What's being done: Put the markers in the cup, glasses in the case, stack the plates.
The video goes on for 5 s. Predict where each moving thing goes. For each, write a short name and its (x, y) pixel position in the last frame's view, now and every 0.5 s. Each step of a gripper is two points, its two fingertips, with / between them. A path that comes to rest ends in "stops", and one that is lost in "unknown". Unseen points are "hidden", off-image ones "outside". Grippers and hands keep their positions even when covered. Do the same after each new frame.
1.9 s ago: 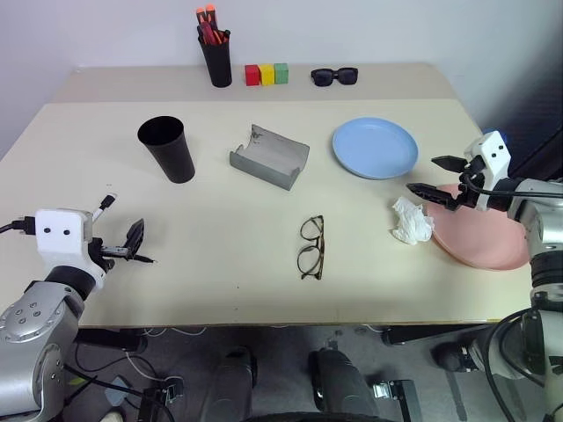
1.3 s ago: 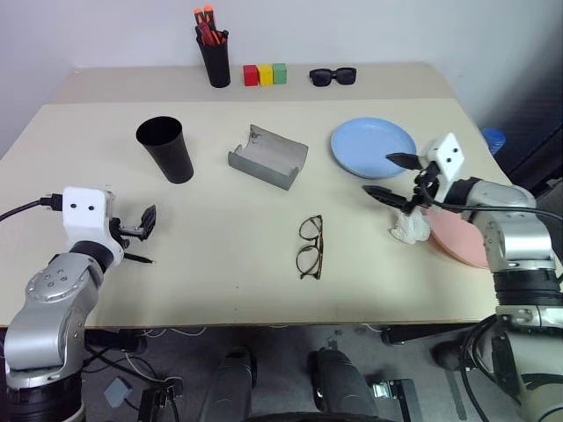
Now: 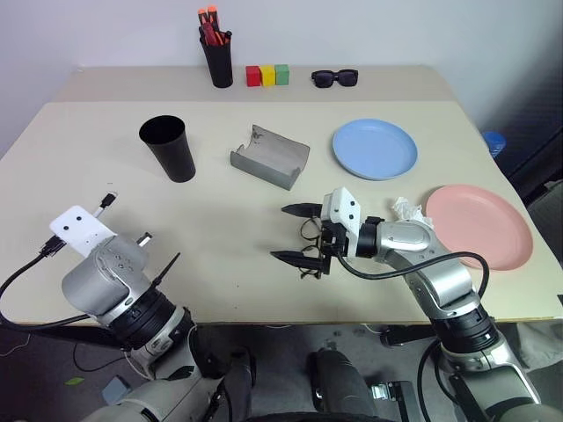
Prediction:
black pen with red cap: hidden hidden hidden (140, 76) (145, 101) (149, 125) (152, 140) (153, 140) (158, 139) stops
white marker with black cap: (94, 215) (94, 215) (94, 215) (94, 216) (91, 217) (89, 218) (88, 219) (85, 207) (70, 148) (55, 89) (113, 78)
left gripper: (132, 244)/(114, 263) (134, 191)/(124, 204) (142, 126)/(141, 131) (139, 97)/(146, 97) (110, 144)/(125, 140) (81, 191)/(105, 183) (67, 223)/(91, 216) (76, 211)/(86, 214) (69, 160)/(78, 161) (63, 110)/(70, 109) (116, 100)/(122, 100)
right gripper: (281, 209)/(270, 253) (285, 185)/(268, 225) (291, 156)/(266, 192) (293, 140)/(264, 173) (291, 143)/(262, 177) (289, 147)/(260, 181) (288, 151)/(260, 185) (288, 153)/(260, 187) (287, 154)/(260, 188) (286, 154)/(259, 188) (296, 134)/(265, 165)

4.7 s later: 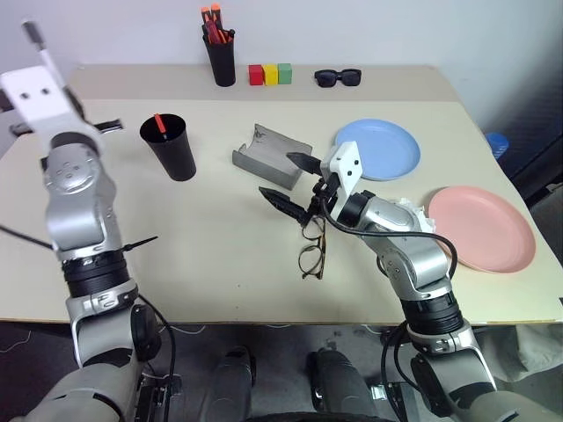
white marker with black cap: (49, 65) (136, 83) (148, 94) (159, 117) hidden hidden hidden hidden hidden (173, 155) (173, 155)
grey glasses case: (272, 157) (265, 157) (262, 157) (262, 157) (262, 157) (262, 157) (253, 153) (246, 152) (255, 181) (249, 206) (243, 212)
left gripper: (60, 90)/(67, 88) (137, 105)/(143, 105) (145, 111)/(154, 111) (143, 122)/(166, 122) (188, 126)/(217, 136) (231, 148)/(254, 154) (239, 167)/(251, 166) (241, 176)/(247, 177) (247, 200)/(252, 199) (237, 225)/(241, 227) (231, 225)/(234, 235)
right gripper: (286, 155)/(259, 188) (299, 128)/(267, 158) (299, 130)/(267, 160) (296, 132)/(264, 162) (301, 138)/(273, 172) (303, 157)/(280, 196) (305, 178)/(286, 220) (309, 193)/(291, 236) (310, 197)/(295, 242) (312, 206)/(300, 252) (315, 212)/(302, 254)

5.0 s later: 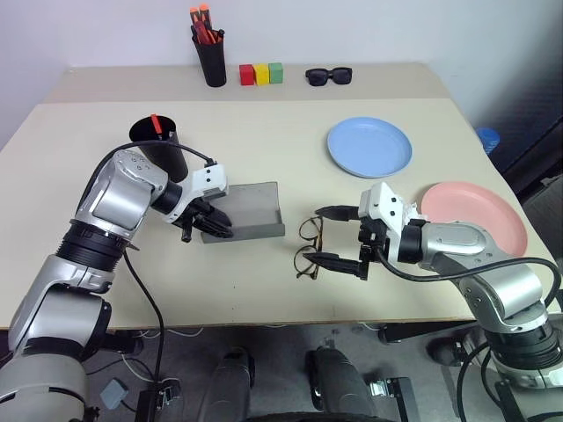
grey glasses case: (243, 212) (243, 212) (243, 212) (243, 212) (236, 215) (236, 215) (242, 219) (248, 217) (245, 218) (244, 226) (245, 239)
tortoiseshell eyeglasses: (307, 246) (307, 246) (310, 243) (310, 239) (271, 181) (237, 208) (241, 223) (247, 222) (245, 222) (245, 224) hidden
left gripper: (231, 225)/(234, 235) (248, 219)/(250, 241) (234, 234)/(240, 257) (217, 238)/(227, 261) (186, 240)/(200, 258) (173, 237)/(188, 254) (171, 236)/(186, 252) (181, 192)/(194, 199) (238, 169)/(242, 167) (244, 196)/(247, 194) (234, 216)/(238, 214)
right gripper: (315, 212)/(302, 254) (333, 228)/(311, 242) (322, 232)/(308, 239) (313, 235)/(311, 237) (274, 179)/(272, 183) (244, 201)/(241, 207) (248, 215)/(246, 221) (243, 161)/(246, 196) (286, 207)/(281, 248) (332, 182)/(314, 213) (346, 173)/(332, 195)

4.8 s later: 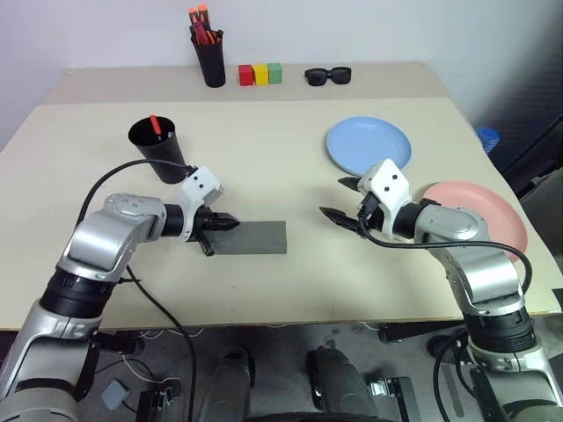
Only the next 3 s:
blue plate: (367, 146) (367, 146) (373, 141) (450, 183) (477, 218) (478, 219) (480, 221)
crumpled white tissue: hidden (405, 218) (405, 218) (406, 218) (416, 214) (439, 202) (463, 191)
left gripper: (238, 224)/(241, 222) (230, 203)/(233, 202) (232, 219)/(236, 218) (261, 223)/(264, 222) (272, 224)/(275, 224) stops
right gripper: (338, 180)/(318, 207) (359, 163)/(352, 177) (370, 162)/(367, 171) (443, 206)/(437, 216) (466, 214)/(456, 232) (466, 201)/(456, 215) (465, 187)/(456, 198)

